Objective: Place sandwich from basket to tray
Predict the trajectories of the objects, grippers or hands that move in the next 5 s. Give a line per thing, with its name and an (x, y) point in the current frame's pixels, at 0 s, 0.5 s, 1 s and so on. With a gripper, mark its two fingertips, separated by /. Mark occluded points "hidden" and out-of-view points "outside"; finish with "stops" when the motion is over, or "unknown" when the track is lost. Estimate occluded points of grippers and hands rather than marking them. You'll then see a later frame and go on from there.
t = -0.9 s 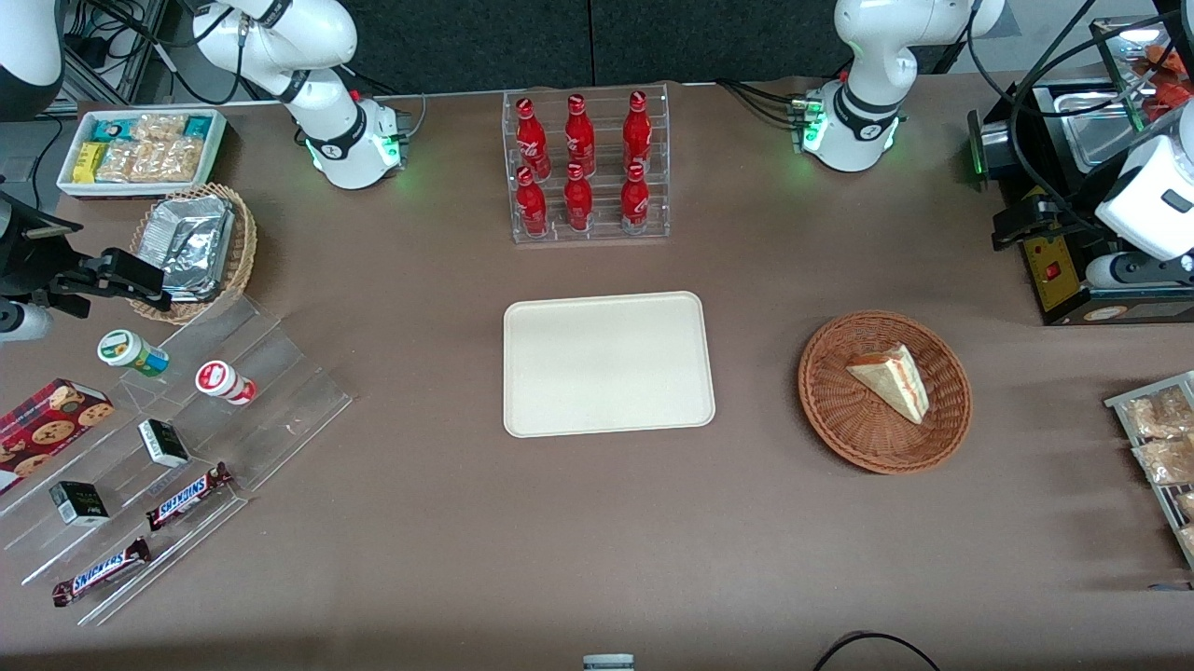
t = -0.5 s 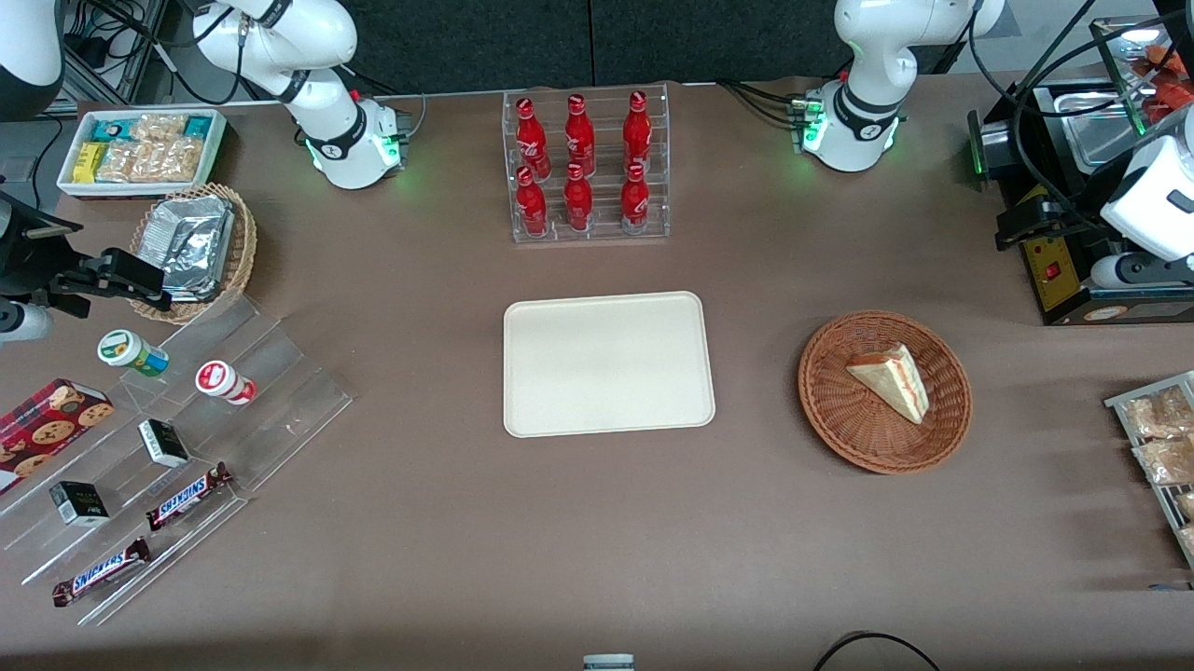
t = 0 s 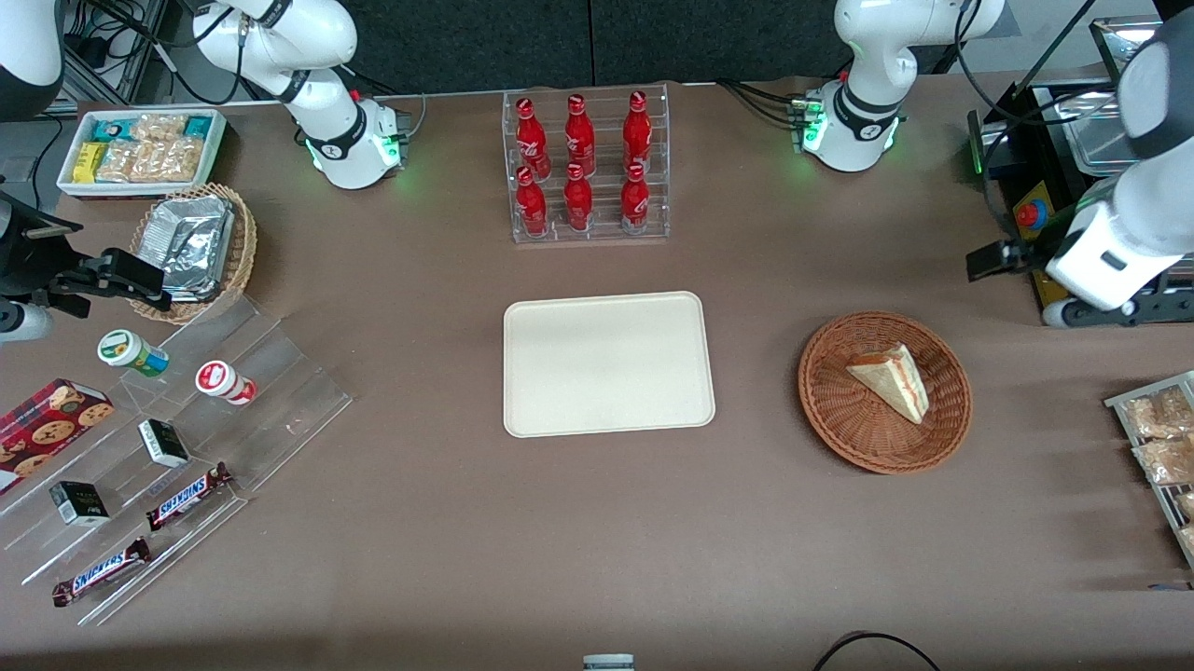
triangular sandwich: (892, 380) (892, 380) (892, 380) (892, 380) (892, 380) (892, 380) (893, 381) (901, 386) (848, 377) (761, 370) (681, 368)
gripper: (974, 273)/(1045, 266) (932, 331)/(988, 308) (909, 358)/(950, 324) (890, 368)/(927, 335) (886, 379)/(921, 346) (886, 383)/(918, 348) (888, 377)/(904, 355) (897, 379)/(904, 367) (856, 367)/(862, 361) (758, 339)/(767, 336) (677, 341)/(686, 340)

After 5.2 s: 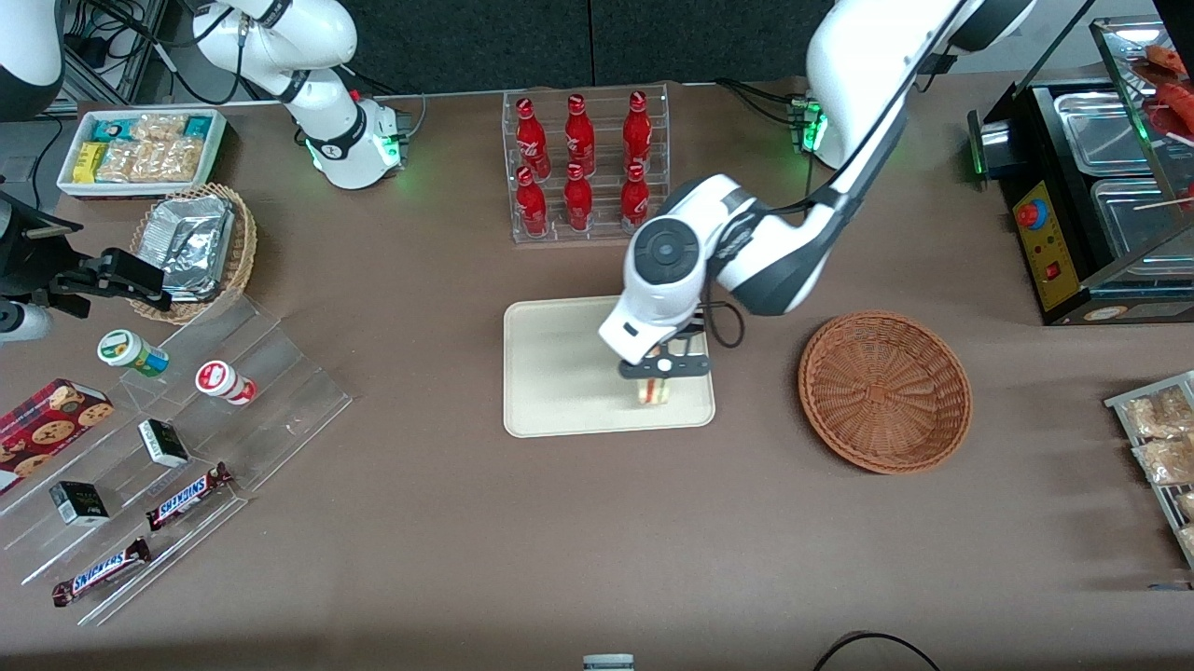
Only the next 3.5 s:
triangular sandwich: (655, 367) (616, 364) stops
gripper: (656, 342)/(665, 341) (621, 341)/(629, 341) (608, 340)/(616, 339) (612, 343)/(620, 342) (606, 345)/(628, 343) (589, 349)/(638, 339) (641, 387)/(694, 370) (733, 405)/(791, 390)

